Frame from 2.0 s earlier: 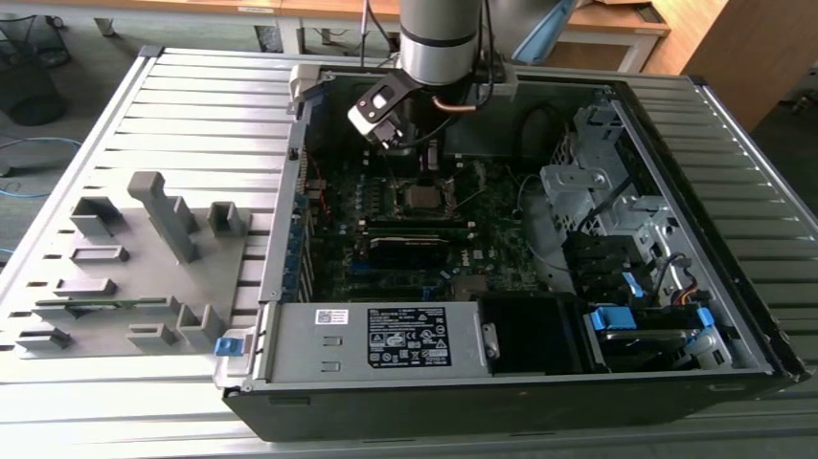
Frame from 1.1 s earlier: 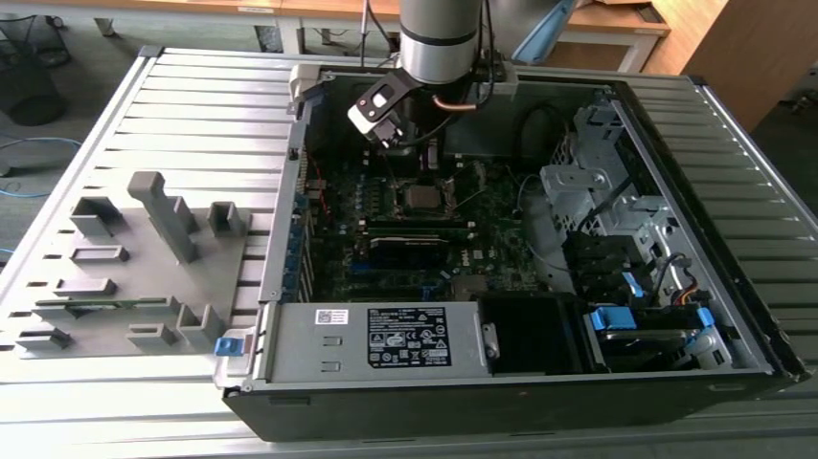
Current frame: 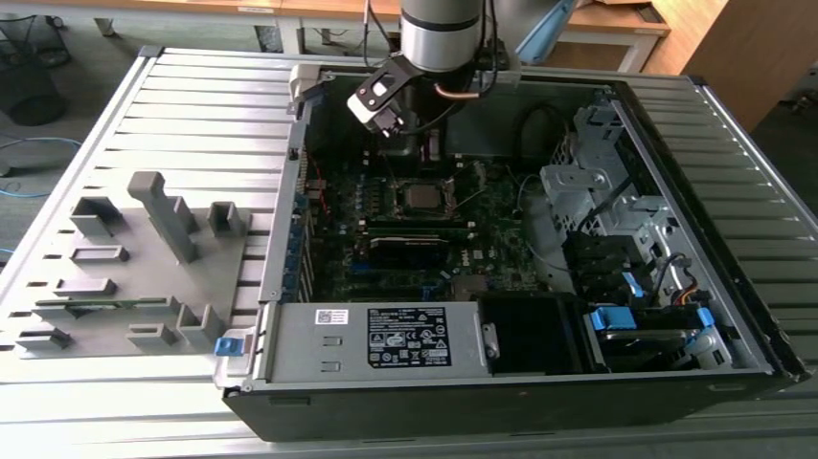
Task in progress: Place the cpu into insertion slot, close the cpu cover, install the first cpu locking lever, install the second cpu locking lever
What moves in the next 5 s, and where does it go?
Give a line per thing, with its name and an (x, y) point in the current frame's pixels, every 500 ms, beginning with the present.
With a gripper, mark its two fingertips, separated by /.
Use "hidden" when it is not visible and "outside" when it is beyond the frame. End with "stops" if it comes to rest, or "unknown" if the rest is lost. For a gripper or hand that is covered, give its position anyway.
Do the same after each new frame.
gripper: (429, 181)/(428, 181) (429, 177)/(429, 177) (429, 176)/(429, 176) (429, 175)/(429, 175) (429, 175)/(429, 175) (430, 173)/(430, 172) (430, 172)/(430, 172) (431, 172)/(431, 172) (437, 172)/(437, 172) (445, 172)/(445, 172) (450, 172)/(450, 172)

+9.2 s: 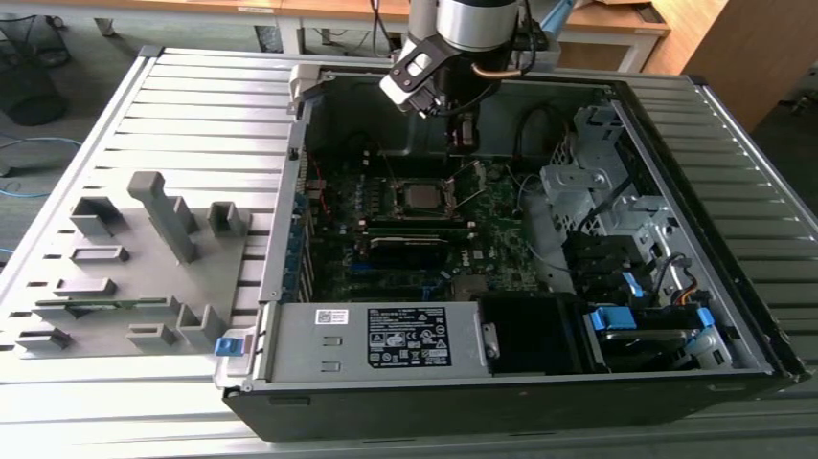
gripper: (455, 168)/(455, 168) (457, 168)/(457, 168) (463, 169)/(463, 168) (464, 169)/(464, 168) (464, 169)/(464, 168) (465, 169)/(465, 168) (465, 169)/(465, 168) (467, 169)/(467, 168) (471, 169)/(471, 168) (476, 169)/(476, 168) (484, 169)/(484, 168)

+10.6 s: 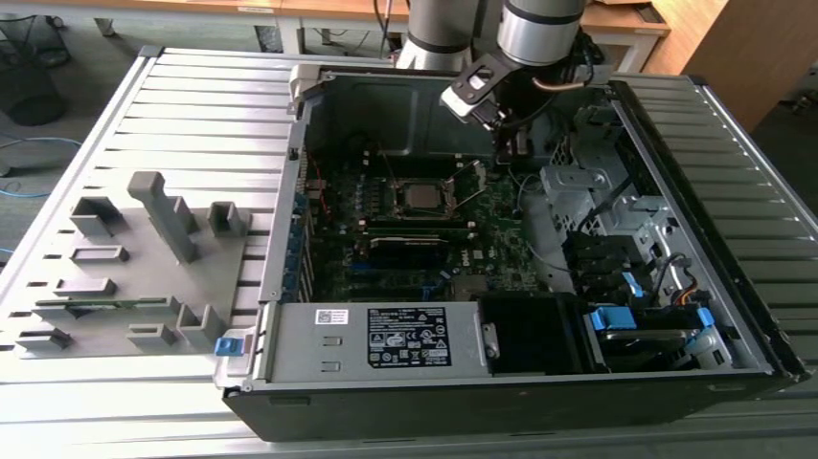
metal cpu cover frame: (467, 185) (466, 185) (465, 184) (464, 184) (463, 184) (459, 183) (454, 182) (449, 181) (432, 191) (422, 196) (422, 196)
gripper: (499, 174)/(499, 174) (498, 176)/(498, 175) (498, 178)/(498, 177) (497, 178)/(497, 178) (491, 178)/(491, 178) (483, 178)/(483, 178) (473, 178)/(473, 178) (464, 178)/(464, 178) (458, 179)/(458, 178) stops

